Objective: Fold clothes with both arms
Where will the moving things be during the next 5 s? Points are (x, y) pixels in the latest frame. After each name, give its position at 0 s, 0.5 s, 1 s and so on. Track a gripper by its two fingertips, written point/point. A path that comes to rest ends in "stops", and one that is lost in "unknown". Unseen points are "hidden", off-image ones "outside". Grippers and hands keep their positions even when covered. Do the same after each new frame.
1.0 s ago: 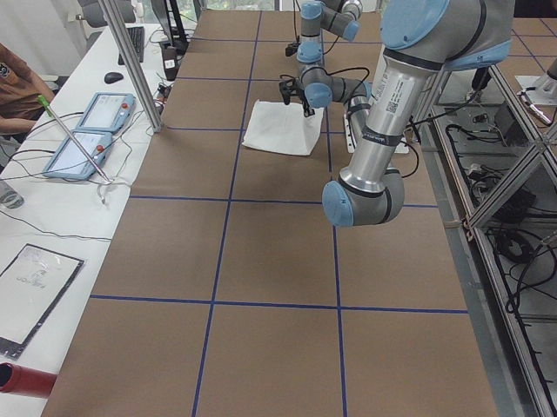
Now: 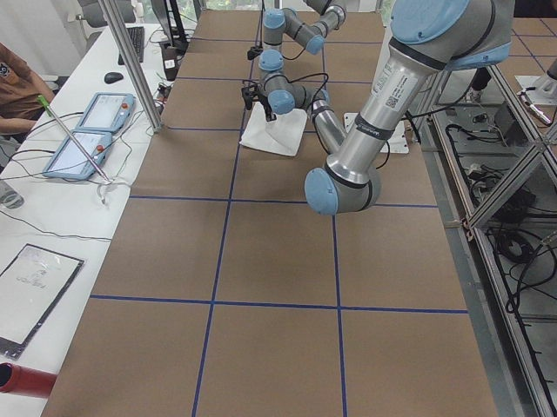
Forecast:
robot's left gripper: (269, 121)/(269, 120) (260, 124)/(259, 123) (255, 127)/(254, 126) (254, 128)/(252, 124) (252, 134)/(246, 117) (246, 146)/(241, 128) (222, 175)/(224, 156) (201, 222)/(209, 199) (196, 263)/(212, 239) (205, 285)/(218, 258) (223, 305)/(232, 275)
robot's right gripper: (270, 95)/(271, 94) (263, 97)/(264, 97) (261, 99)/(261, 99) (257, 99)/(261, 95) (253, 99)/(262, 90) (253, 99)/(260, 89) (243, 70)/(246, 61) (247, 31)/(247, 23) (263, 14)/(262, 7) (268, 7)/outside (273, 8)/(274, 1)

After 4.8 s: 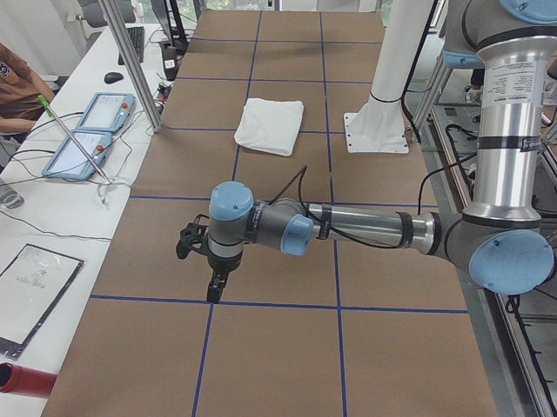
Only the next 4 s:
robot's left gripper: (216, 300)/(227, 271) (228, 306)/(237, 276) (232, 308)/(241, 278) (234, 309)/(243, 279) (236, 309)/(243, 278) (237, 306)/(242, 275) stops
robot's right gripper: (271, 7)/outside (278, 9)/(280, 3) stops

